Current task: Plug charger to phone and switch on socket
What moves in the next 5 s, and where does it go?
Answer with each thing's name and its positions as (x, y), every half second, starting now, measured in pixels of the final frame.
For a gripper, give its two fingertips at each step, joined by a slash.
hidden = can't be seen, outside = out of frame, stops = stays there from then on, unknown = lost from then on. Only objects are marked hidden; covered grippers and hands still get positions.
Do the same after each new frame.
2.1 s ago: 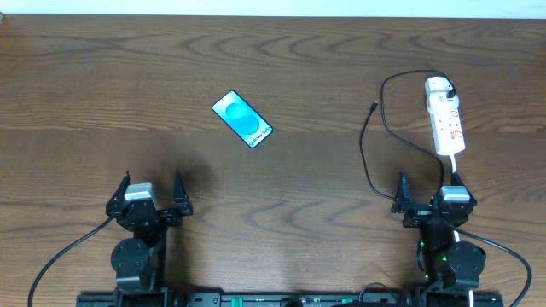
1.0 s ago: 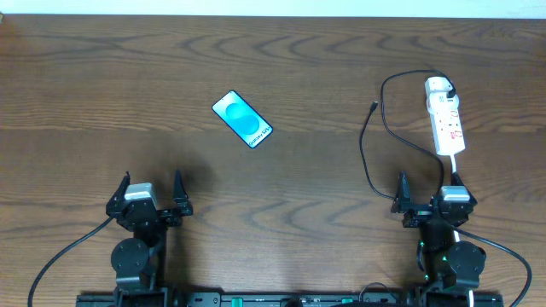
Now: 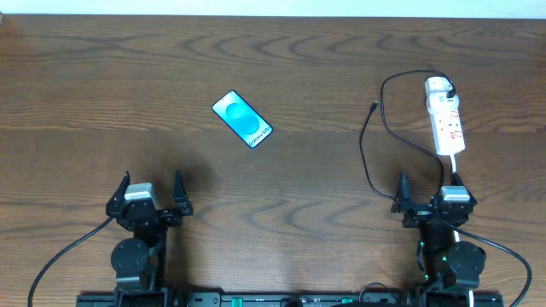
robot's left gripper: (129, 178)/(176, 173) (129, 178)/(176, 173) (127, 174)/(175, 169) (128, 165)/(179, 165) (127, 150)/(177, 149) (125, 137)/(175, 132) (150, 138)/(196, 133) (153, 139)/(197, 133) (139, 123)/(185, 112) (136, 109)/(184, 95) (177, 85)/(221, 63)

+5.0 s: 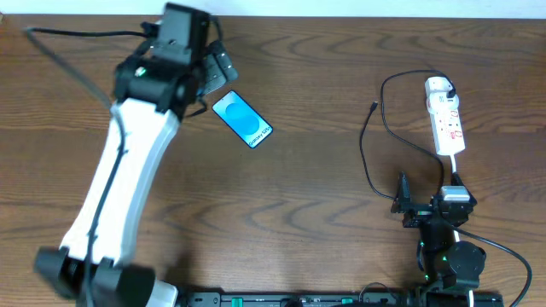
robot's left gripper: (177, 85)/(221, 63) (200, 99)/(236, 75) (210, 106)/(243, 81) (218, 111)/(247, 86) (224, 121)/(252, 97) (226, 127)/(252, 103) (227, 127)/(253, 104) (232, 130)/(256, 113) (228, 132)/(260, 118) (227, 136)/(256, 119) (227, 137)/(254, 121)

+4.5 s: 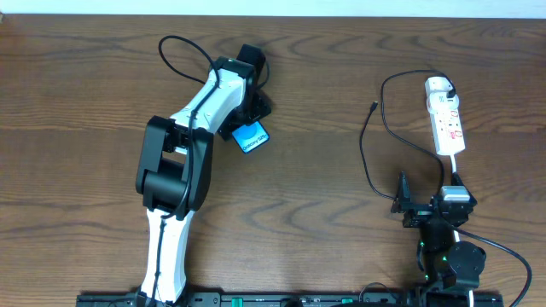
blue-screen smartphone: (241, 123) (241, 123) (240, 124) (239, 124) (237, 125) (235, 126) (243, 127) (264, 130) (276, 130) stops
robot's left gripper: (227, 136)/(256, 119) (227, 137)/(254, 121) (225, 136)/(254, 118) (227, 133)/(250, 119) (224, 135)/(247, 122) (216, 135)/(241, 122) (237, 139)/(263, 124) (264, 143)/(287, 124) (275, 143)/(296, 122) stops

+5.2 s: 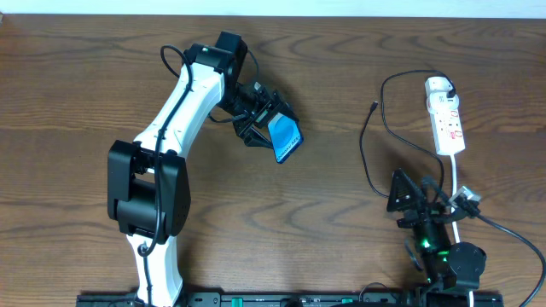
blue-screen smartphone: (276, 130) (276, 130) (276, 130) (276, 130) (276, 130) (276, 130) (276, 130) (276, 130) (276, 130) (278, 131) (293, 129)
robot's right gripper: (399, 171)/(423, 177) (408, 166)/(426, 172) (406, 137)/(435, 154) (377, 122)/(395, 134) (335, 130)/(363, 150) (301, 135)/(332, 155) (285, 137)/(311, 152) (278, 134)/(299, 145) (282, 134)/(291, 139) (286, 137)/(287, 137) (287, 138)/(287, 138)

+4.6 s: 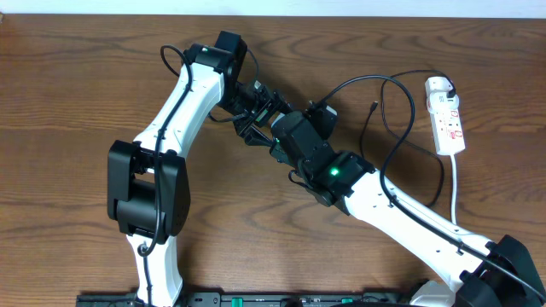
blue-screen smartphone: (279, 131) (297, 129) (314, 126) (320, 126) (309, 124) (300, 117) (301, 117) (283, 128) (262, 138) (256, 138) (253, 136)
robot's left gripper: (276, 142)/(297, 121) (260, 134)/(285, 104) (190, 124)/(205, 86) (122, 172)/(164, 144) (112, 194)/(144, 160) (168, 189)/(176, 149) (242, 172)/(255, 138) (248, 150)/(257, 121) (250, 138)/(256, 112) (251, 133)/(253, 116) (252, 132)/(252, 120)
robot's right gripper: (286, 137)/(287, 137) (288, 138)/(288, 138) (317, 130)/(317, 130) (320, 127)/(320, 127) (314, 128)/(314, 128) (296, 116)/(296, 116) (311, 119)/(311, 119) (287, 130)/(287, 130) (267, 143)/(267, 143) (260, 142)/(260, 142) (259, 140)/(259, 140)

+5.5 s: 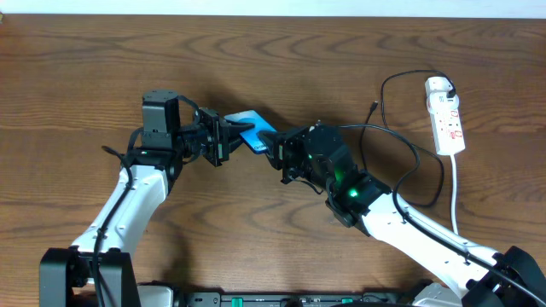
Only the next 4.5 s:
blue-screen smartphone: (251, 132) (249, 131) (244, 128) (238, 130) (240, 144) (249, 147) stops
robot's left gripper: (253, 129)/(253, 126) (254, 128)/(254, 127) (247, 124)/(247, 122) (236, 120)/(237, 119) (235, 145)/(235, 144) (248, 142)/(249, 141) stops
robot's right gripper: (259, 136)/(259, 138) (257, 132)/(259, 145) (263, 124)/(276, 135) (278, 141)/(319, 136) (311, 138)/(350, 146) (326, 137)/(362, 150) (354, 134)/(393, 150) (355, 116)/(386, 129) (352, 123)/(368, 128) (338, 158)/(350, 158)

